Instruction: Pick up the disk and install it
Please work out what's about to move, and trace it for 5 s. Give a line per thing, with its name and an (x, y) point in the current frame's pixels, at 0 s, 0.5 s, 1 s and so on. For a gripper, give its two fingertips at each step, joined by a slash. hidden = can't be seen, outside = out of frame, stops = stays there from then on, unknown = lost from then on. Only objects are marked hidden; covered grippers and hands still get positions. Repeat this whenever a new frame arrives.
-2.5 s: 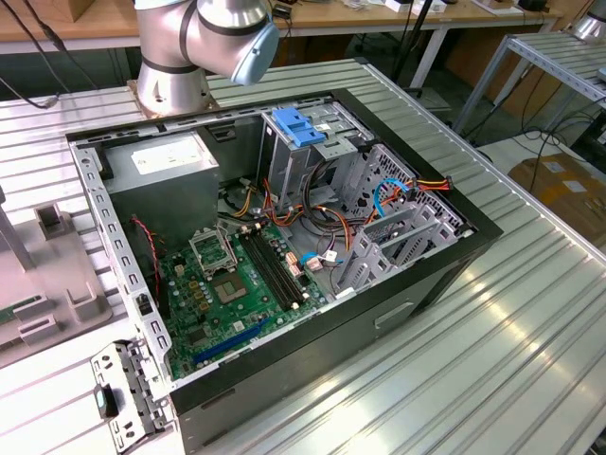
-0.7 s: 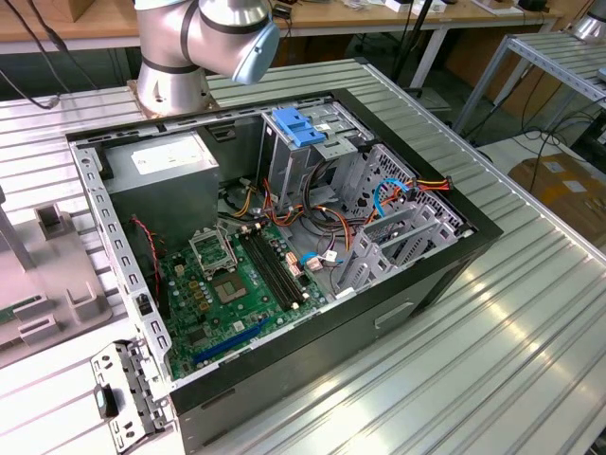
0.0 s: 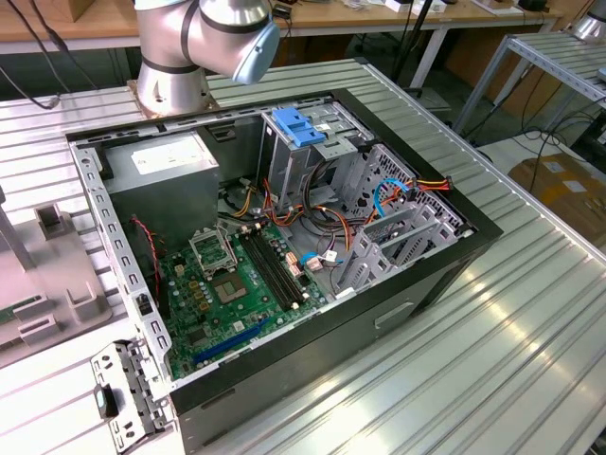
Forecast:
hard disk in blue caddy: hidden hidden hidden hidden hidden hidden (1, 223) (2, 218) (4, 215) (5, 212) (5, 210)

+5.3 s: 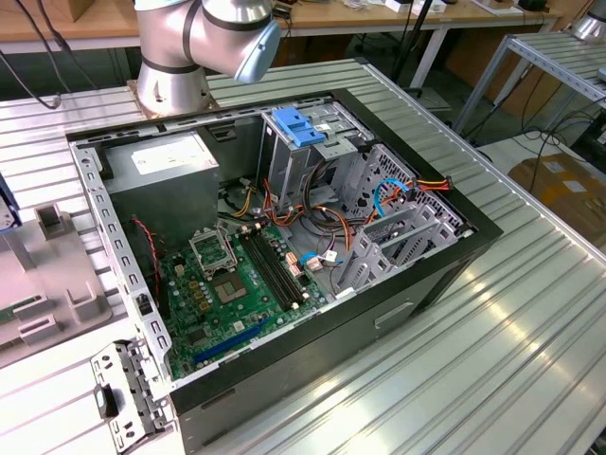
hard disk in blue caddy: (6, 208) (7, 205) (8, 201) (9, 197) (11, 194) (12, 191) (13, 187) (13, 184) (14, 180) (16, 175) (17, 172)

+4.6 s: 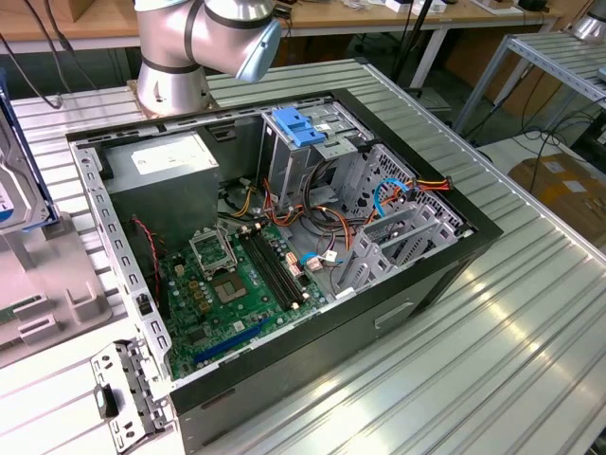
hard disk in blue caddy: (16, 174) (17, 171) (19, 167) (20, 164) (21, 161) (22, 158) (24, 156) (25, 155) (27, 154) stops

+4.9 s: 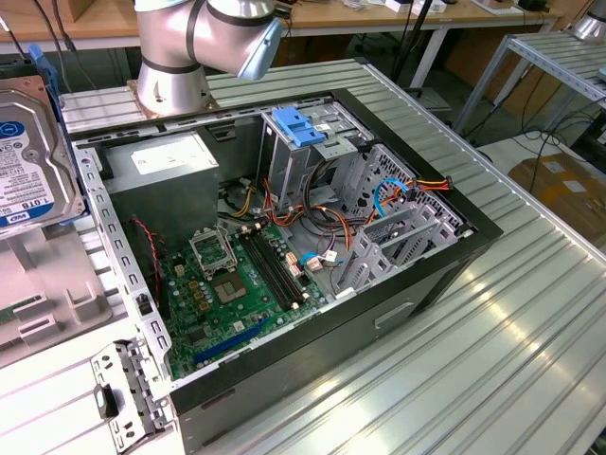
hard disk in blue caddy: (30, 153) (33, 152) (35, 151) (39, 150) (44, 149) (48, 149) (52, 148) (58, 147) (64, 147) (69, 146) (75, 145)
gripper: outside outside outside outside/(0, 161) (4, 135)/(13, 159) (11, 135)/(20, 158) (18, 134)/(27, 157) (26, 132)/(36, 155) (32, 131)/(42, 154) (39, 130)/(50, 153) (45, 129)/(56, 152)

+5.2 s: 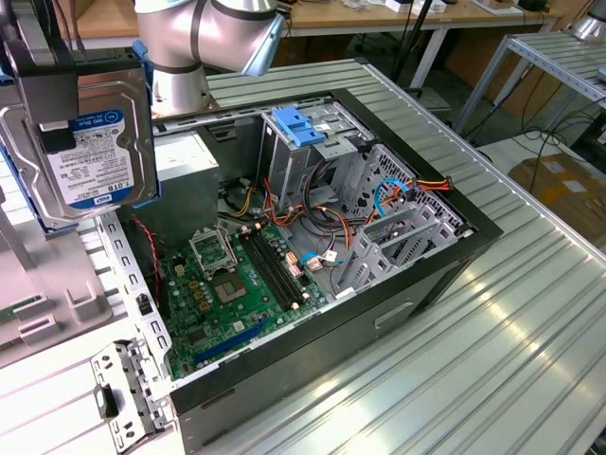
hard disk in blue caddy: (78, 144) (83, 143) (88, 142) (93, 141) (98, 140) (102, 139) (106, 138) (111, 137) (116, 136) (120, 136) (124, 135)
gripper: (48, 129)/(58, 151) (54, 128)/(65, 150) (59, 127)/(70, 149) (64, 127)/(75, 148) (69, 126)/(80, 148) (73, 125)/(84, 147) (78, 124)/(90, 146) (82, 124)/(94, 145) (88, 123)/(99, 144) (92, 122)/(104, 143) (97, 122)/(109, 142)

